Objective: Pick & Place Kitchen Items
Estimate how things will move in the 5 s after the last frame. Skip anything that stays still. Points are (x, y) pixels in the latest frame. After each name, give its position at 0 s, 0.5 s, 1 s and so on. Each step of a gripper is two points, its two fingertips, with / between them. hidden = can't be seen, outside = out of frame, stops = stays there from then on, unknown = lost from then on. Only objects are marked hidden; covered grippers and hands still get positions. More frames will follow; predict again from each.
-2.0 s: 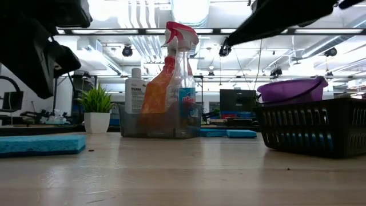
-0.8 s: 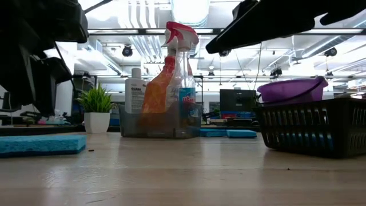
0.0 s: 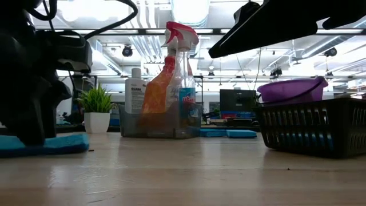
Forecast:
blue sponge: (41, 145) (47, 148) (48, 150) (48, 152) (48, 152) (66, 144) (83, 136) (145, 121) (217, 105) (289, 89) (299, 98)
robot's left gripper: (47, 154)/(33, 159) (55, 136)/(55, 136) (73, 106)/(72, 106) (70, 90)/(70, 90) (68, 110)/(5, 108) (72, 156)/outside (81, 135)/(63, 141) (143, 73)/(143, 73) (239, 40)/(239, 40) (292, 76)/(292, 76) (302, 75)/(314, 67)
robot's right gripper: (222, 51)/(212, 55) (227, 6)/(211, 21) outside outside outside outside/(228, 3) outside outside outside outside outside

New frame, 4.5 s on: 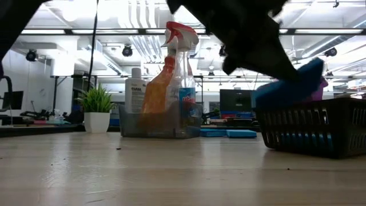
blue sponge: (289, 89) (299, 98) (309, 106) (311, 108) (311, 108) (311, 108) (311, 108) (310, 108) (311, 110) (312, 112) (315, 112)
black plastic basket: (319, 127) (324, 127) (329, 127) (331, 127) (331, 127) (331, 127) (331, 127) (331, 126) (331, 127) (332, 128) (334, 128)
robot's left gripper: (292, 76)/(292, 76) (302, 75)/(314, 67) (286, 54)/(305, 38) (239, 104)/(250, 103) (248, 90)/(261, 86) (251, 88)/(266, 83) (244, 92)/(259, 89) (246, 92)/(263, 88) (257, 102)/(276, 98) (252, 45)/(265, 36) (177, 27)/(180, 11)
robot's right gripper: outside outside outside outside outside outside outside outside outside outside (326, 54)/(301, 66)

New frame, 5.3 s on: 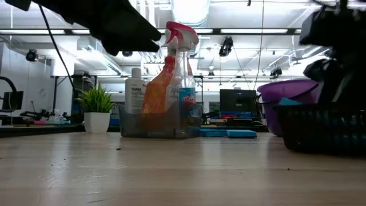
blue sponge: (320, 113) (322, 112) (322, 112) (322, 113) (324, 114) (323, 108) (331, 101) (342, 107) (353, 115) (359, 120) (355, 120)
black plastic basket: (337, 129) (343, 128) (343, 128) (343, 128) (341, 129) (342, 128) (349, 128) (355, 128) (360, 128) stops
robot's left gripper: (158, 47)/(160, 36) (158, 49)/(158, 41) (157, 50)/(157, 42) (155, 53)/(155, 46) stops
robot's right gripper: (331, 120)/(318, 119) (327, 99)/(327, 99) (324, 78)/(324, 78) (324, 104)/(311, 98) (318, 127)/(309, 113) (322, 109)/(322, 109) (348, 93)/(348, 93) outside outside outside outside

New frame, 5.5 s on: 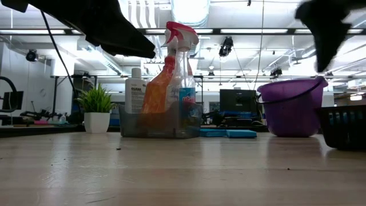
robot's left gripper: (154, 55)/(153, 49) (143, 32)/(135, 16) (110, 43)/(101, 28) (110, 50)/(102, 37) (110, 52)/(102, 39) (110, 52)/(102, 40) stops
robot's right gripper: outside/(326, 73) (242, 51)/(228, 51) (229, 92)/(223, 85) (222, 110)/(221, 103) (230, 124)/(228, 114) (235, 102)/(230, 96) (242, 113)/(242, 113) (244, 126)/(244, 126) (252, 136)/(252, 136) (253, 110)/(253, 110) (246, 123)/(238, 117)

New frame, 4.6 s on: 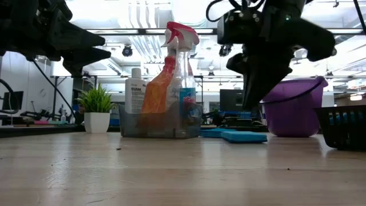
blue sponge: (244, 137) (244, 137) (245, 138) (241, 118) (275, 70) (327, 114) (338, 138) (339, 152) stops
robot's left gripper: (110, 54)/(104, 42) (110, 54)/(104, 42) (110, 55)/(104, 43) (110, 56)/(104, 45) (110, 57)/(104, 46) (110, 57)/(104, 46) (110, 57)/(104, 46) (110, 59)/(104, 49) (109, 61)/(103, 51) stops
robot's right gripper: (249, 109)/(248, 109) (249, 129)/(239, 121) (245, 144)/(239, 135) (242, 115)/(242, 115) (270, 44)/(270, 44) (340, 27)/(340, 27) (339, 39)/(339, 39) (235, 13)/(226, 32) (350, 59)/(287, 82) outside outside

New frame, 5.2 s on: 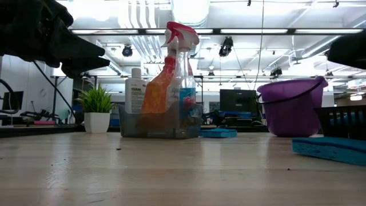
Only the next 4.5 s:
blue sponge: (339, 151) (323, 68) hidden (289, 7) (318, 30) (351, 62) (363, 92) hidden hidden hidden
robot's right gripper: outside outside outside outside outside outside outside outside outside (281, 69)/(269, 63)

